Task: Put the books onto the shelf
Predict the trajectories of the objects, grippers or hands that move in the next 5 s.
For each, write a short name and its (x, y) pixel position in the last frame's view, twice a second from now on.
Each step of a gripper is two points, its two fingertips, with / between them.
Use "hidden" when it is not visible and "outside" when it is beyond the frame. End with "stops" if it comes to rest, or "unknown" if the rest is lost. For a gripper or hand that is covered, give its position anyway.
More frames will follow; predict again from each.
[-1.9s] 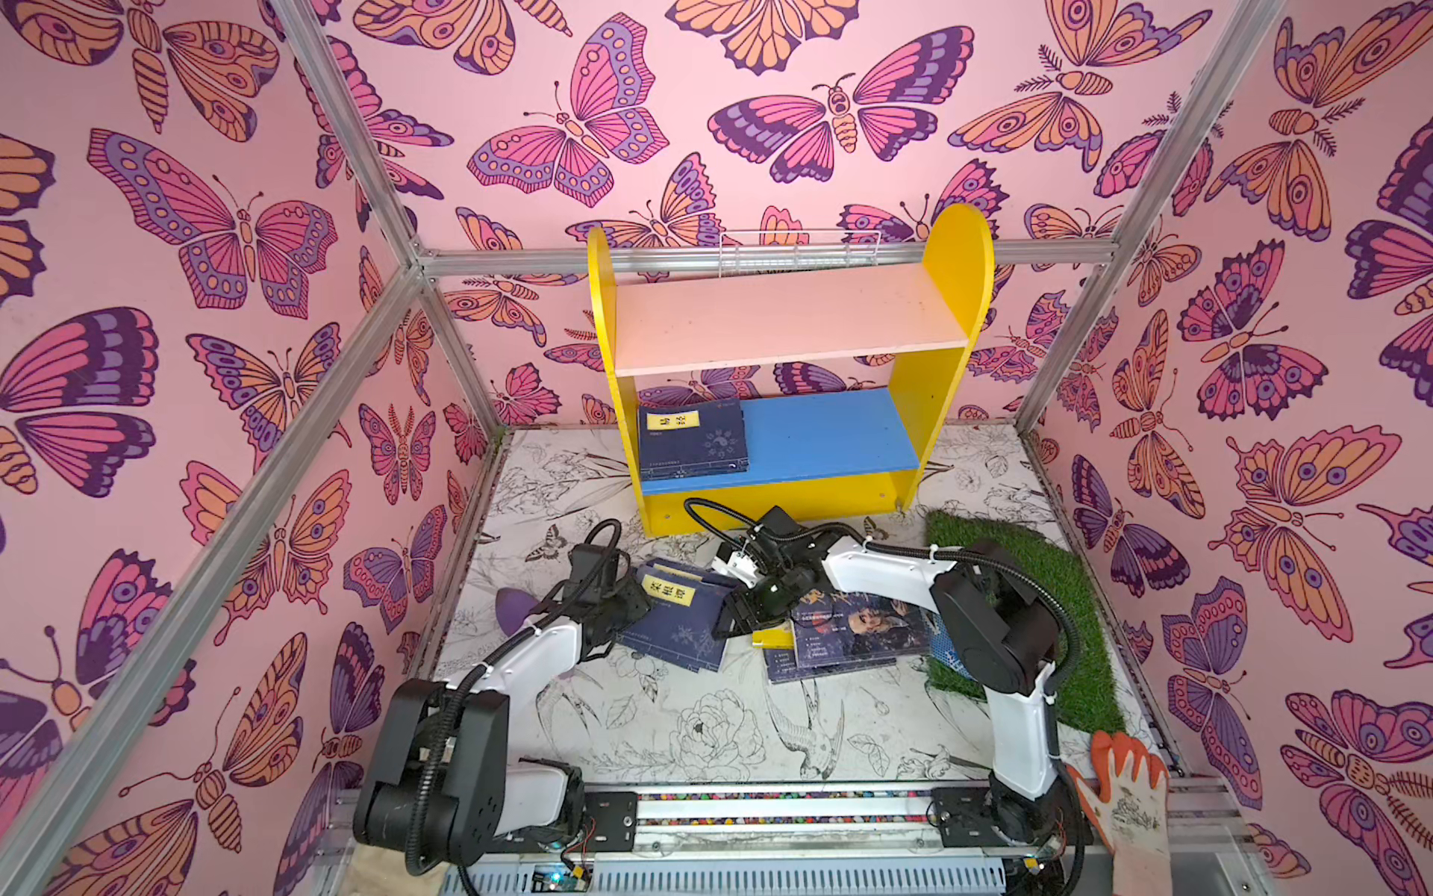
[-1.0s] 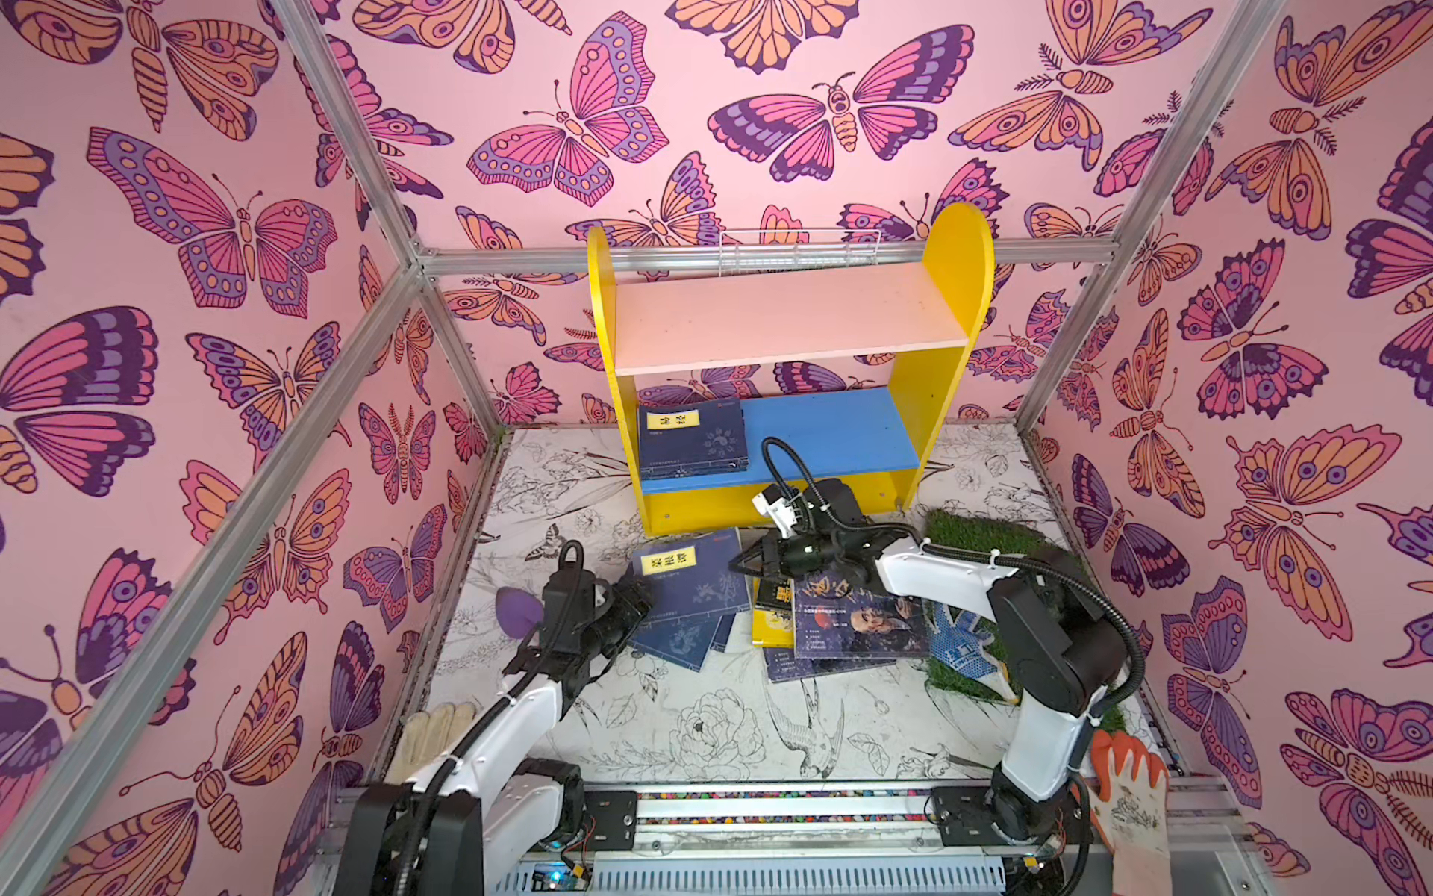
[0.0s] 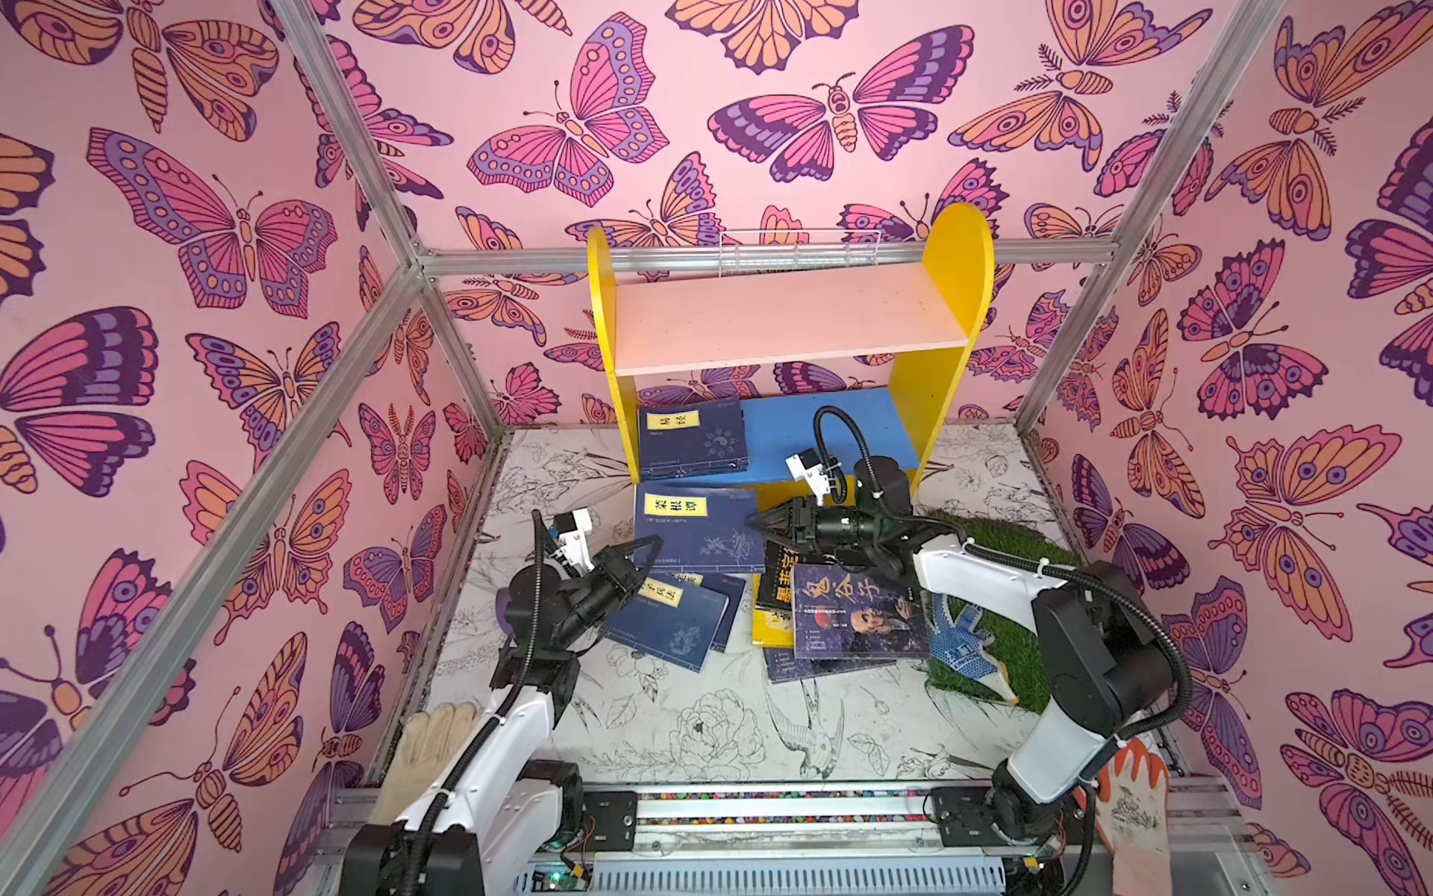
navy book with yellow label: (701, 529) (676, 516) (677, 511) (713, 479) (704, 459) (695, 440) stops
left gripper: (660, 538)/(656, 551) (642, 531)/(639, 541) (637, 536)/(635, 546) (627, 561)/(629, 577) (624, 584)/(626, 599) (622, 607)/(624, 622) (620, 620)/(622, 636) stops
right gripper: (746, 520)/(752, 533) (729, 541)/(738, 556) (730, 526)/(741, 541) (758, 495)/(764, 506) (747, 474)/(754, 485) (736, 454)/(743, 465) (729, 441)/(736, 452) (724, 441)/(731, 452) (729, 454)/(739, 468) (725, 465)/(737, 480) (721, 476)/(735, 492)

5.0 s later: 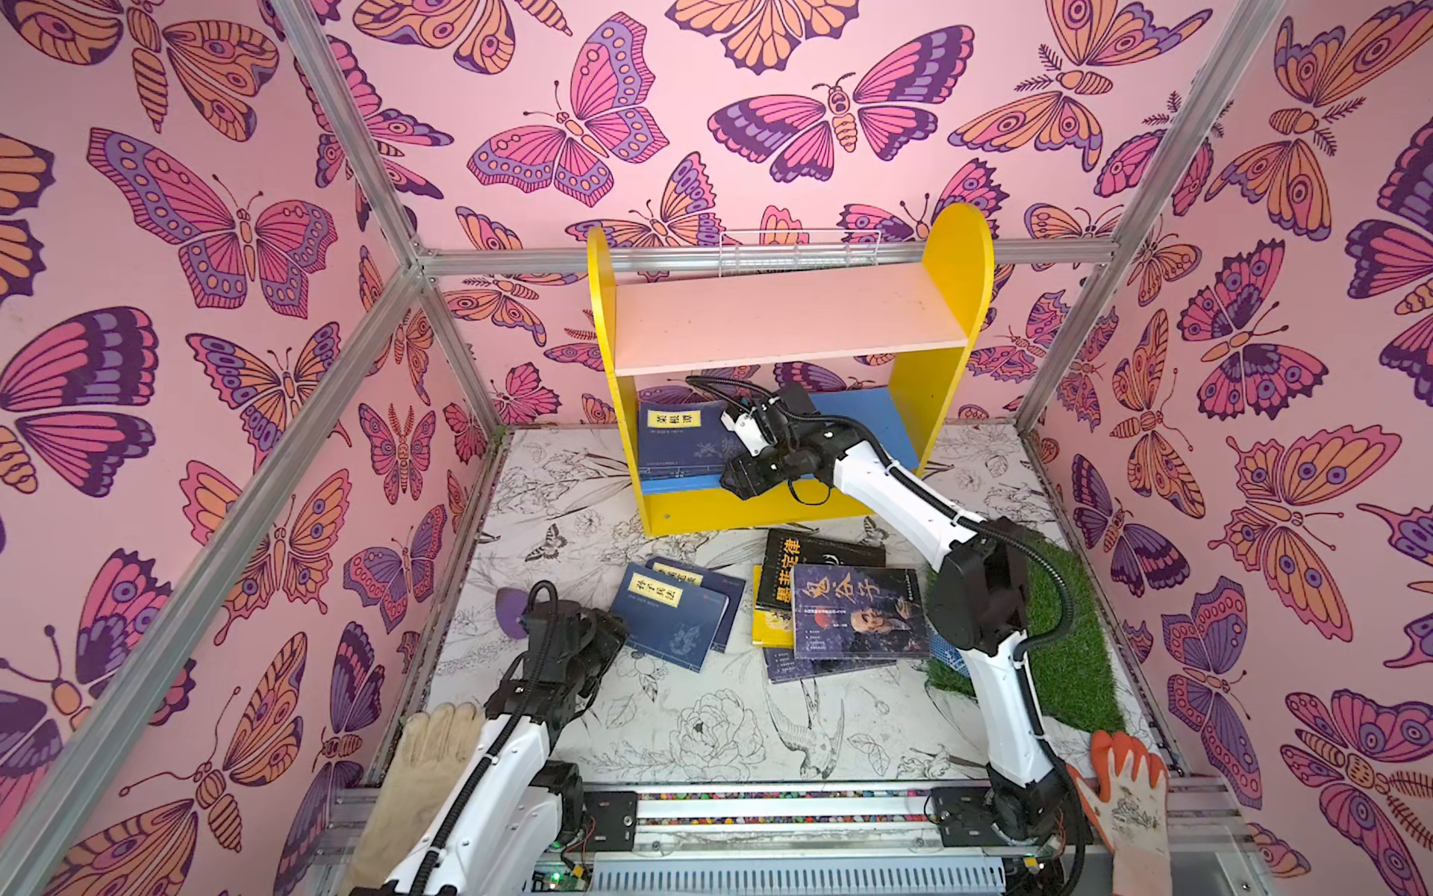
blue book with yellow label: (669, 616) (669, 616) (669, 616) (669, 616) (668, 616) (664, 609) (666, 599) (674, 592) stops
left gripper: (622, 620)/(625, 636) (622, 620)/(625, 636) (622, 620)/(625, 636) (622, 618)/(625, 634) (619, 585)/(630, 606) (628, 589)/(639, 610) (644, 600)/(653, 617) (650, 594)/(659, 610) stops
right gripper: (721, 477)/(734, 493) (724, 474)/(737, 490) (732, 469)/(745, 485) (726, 490)/(740, 505) (707, 610)/(722, 622) (709, 625)/(721, 638) (714, 594)/(721, 607) (720, 578)/(728, 591) (727, 571)/(736, 585) (718, 576)/(727, 588) (713, 580)/(722, 591)

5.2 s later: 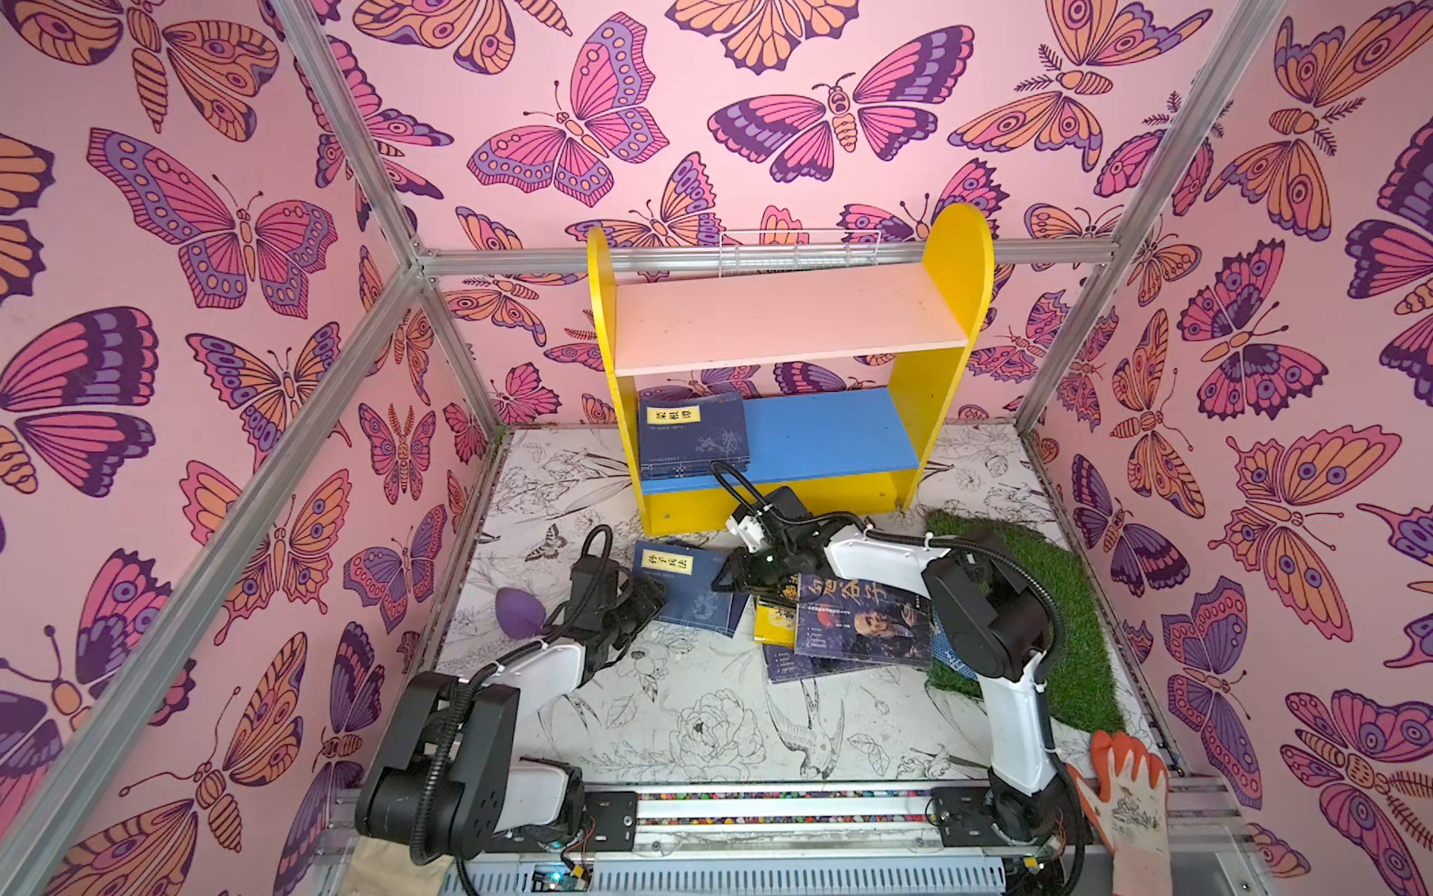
blue book with yellow label: (683, 585) (693, 578) (692, 563) (692, 566) (676, 553) (659, 538) (663, 516) (709, 480) (714, 427) (697, 415) (691, 423)
left gripper: (652, 587)/(660, 603) (626, 583)/(637, 603) (637, 566)/(642, 580) (651, 571)/(647, 584) (636, 564)/(635, 577) (620, 556)/(622, 568) (611, 562)/(615, 575) (618, 596)/(620, 611) (620, 617)/(620, 635) stops
right gripper: (714, 580)/(723, 591) (729, 572)/(738, 583) (734, 561)/(743, 570) (734, 560)/(743, 569) (724, 553)/(733, 563) (713, 545)/(722, 557) (719, 528)/(727, 541) (759, 493)/(765, 504) (759, 442)/(766, 454) (744, 426)/(751, 438) (735, 434)/(741, 444)

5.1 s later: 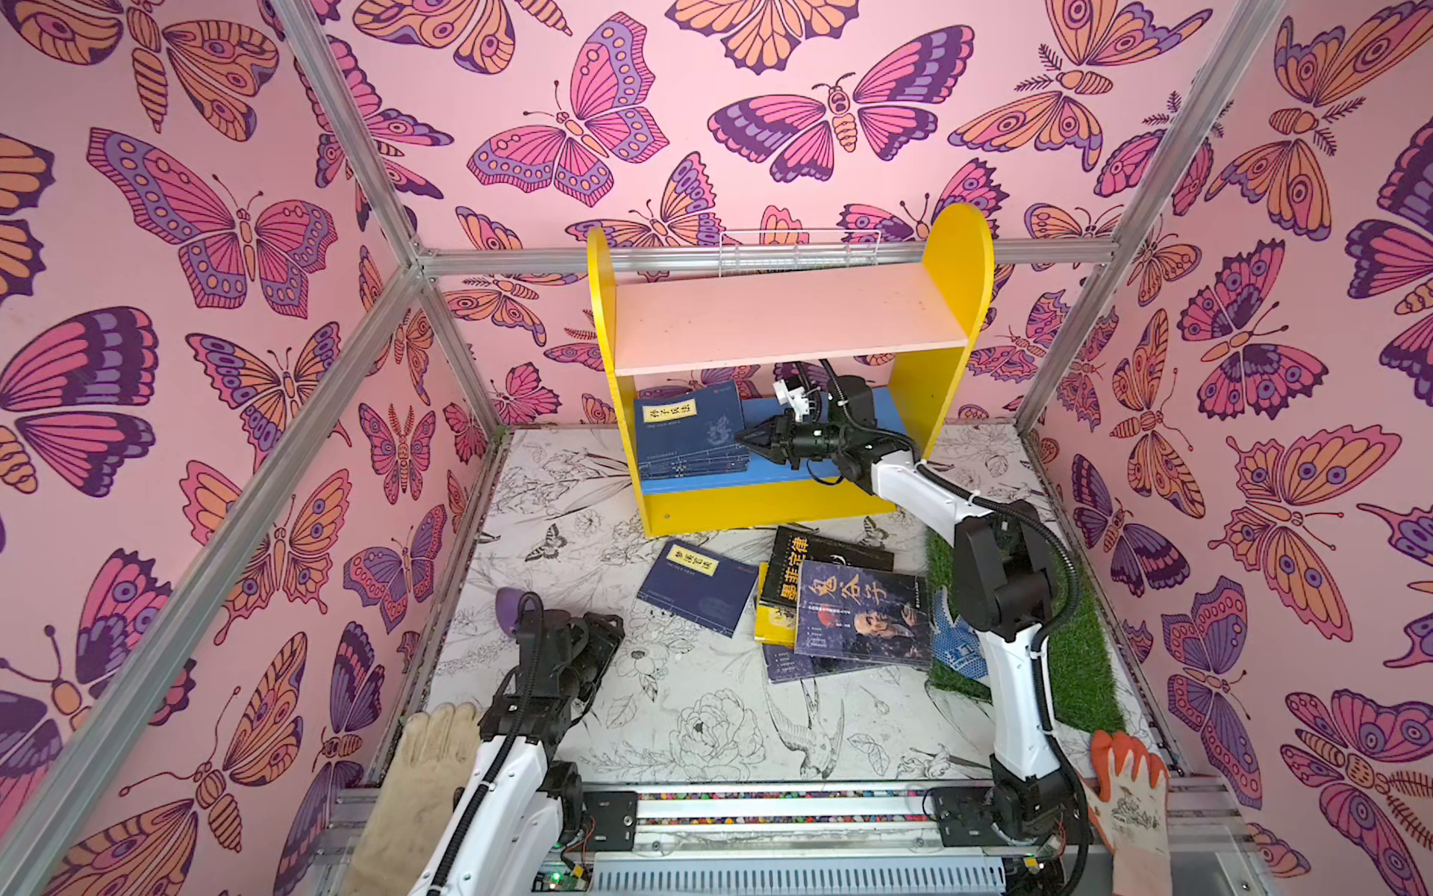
navy book with yellow label: (696, 587) (696, 587) (696, 587) (696, 587) (696, 587) (701, 585) (705, 584) (702, 589) (694, 589) (689, 546) (681, 549)
left gripper: (620, 618)/(620, 636) (620, 618)/(620, 636) (620, 618)/(620, 636) (624, 600)/(628, 619) (630, 570)/(642, 590) (650, 569)/(661, 589) (669, 577)/(676, 598) (663, 594)/(672, 614) (654, 598)/(665, 614) (646, 568)/(648, 584) (652, 558)/(647, 573)
right gripper: (732, 437)/(739, 446) (729, 438)/(736, 449) (734, 438)/(742, 452) (735, 495)/(745, 511) (729, 592)/(740, 608) (727, 603)/(738, 617) (726, 592)/(737, 606) (728, 584)/(739, 600) (732, 582)/(741, 598) (732, 553)/(741, 564) (728, 556)/(737, 567)

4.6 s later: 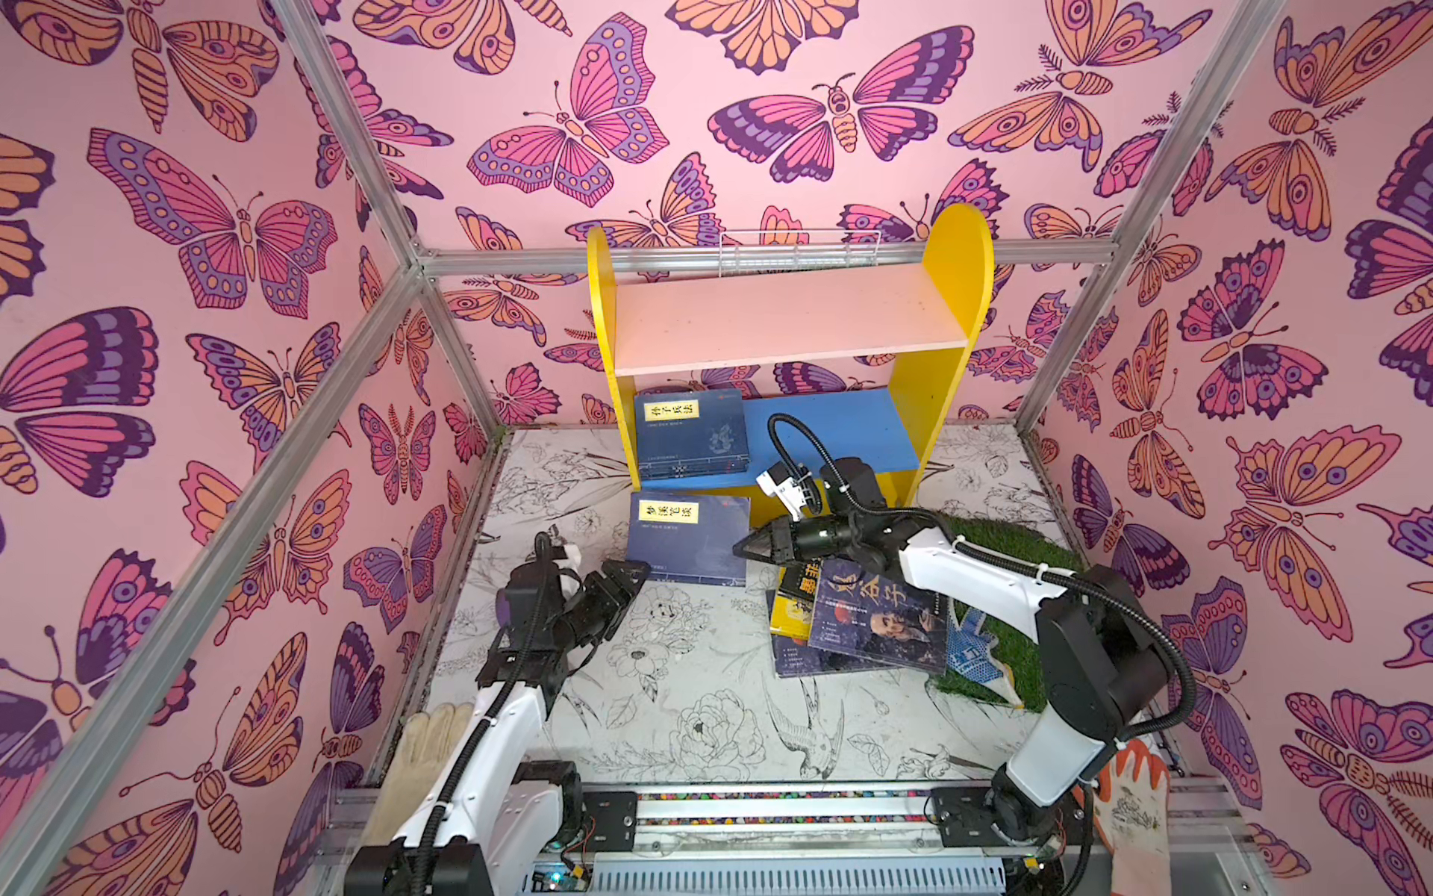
navy book with yellow label: (687, 538) (680, 547) (677, 539) (667, 527) (683, 513) (734, 423) (710, 411) (690, 414) stops
left gripper: (645, 562)/(645, 578) (650, 556)/(646, 572) (644, 550)/(639, 562) (634, 543)/(631, 555) (630, 555)/(629, 568) (625, 591)/(625, 609) (626, 597)/(625, 615) (627, 598)/(625, 616) (627, 598)/(625, 616) (627, 598)/(625, 616) (644, 594)/(642, 613)
right gripper: (732, 547)/(741, 558) (729, 556)/(738, 568) (733, 559)/(742, 574) (720, 553)/(729, 567) (731, 535)/(740, 547) (781, 452)/(788, 464) (753, 433)/(760, 444) (730, 432)/(737, 444) (728, 436)/(737, 447) (734, 440)/(743, 453) (766, 462)/(776, 479)

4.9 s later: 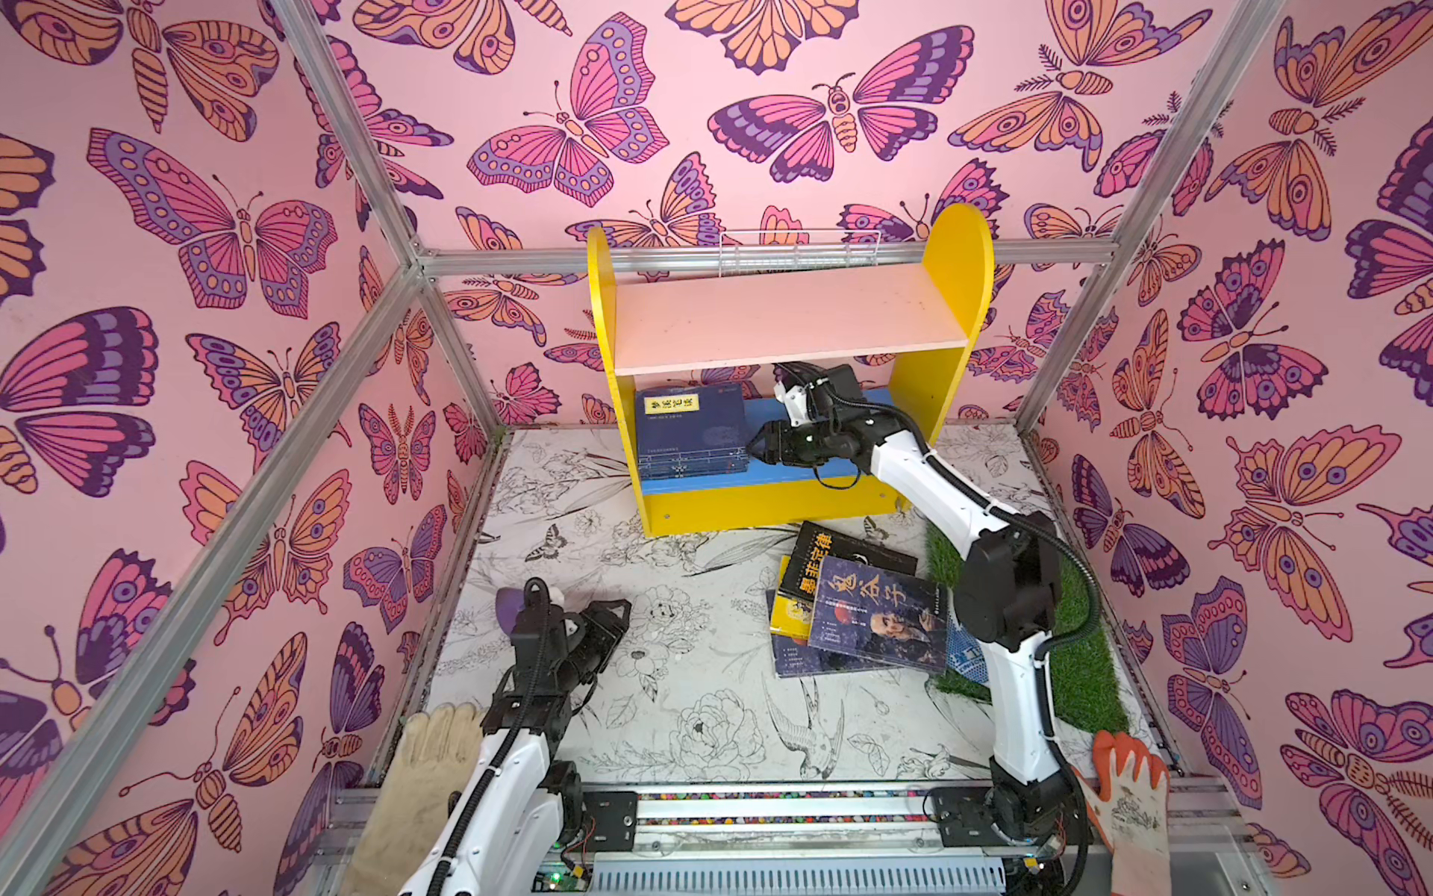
purple book with portrait cover: (878, 614) (878, 614) (874, 614) (858, 612) (837, 602) (819, 569) (814, 504) (823, 500) (833, 494) (833, 463) (831, 426)
left gripper: (627, 598)/(625, 616) (712, 578)/(711, 601) (786, 570)/(786, 595) (805, 577)/(805, 597) (792, 578)/(791, 593) (770, 562)/(768, 576) (765, 516)/(762, 532) (775, 515)/(769, 532) (766, 513)/(756, 538) (728, 544)/(722, 570) (683, 582)/(683, 607)
right gripper: (743, 444)/(752, 459) (858, 537)/(868, 556) (919, 592)/(930, 614) (897, 591)/(907, 612) (879, 577)/(889, 595) (871, 547)/(882, 566) (860, 536)/(868, 560) (836, 522)/(848, 545) (845, 511)/(857, 530) (841, 479)/(852, 496) (831, 441)/(842, 457)

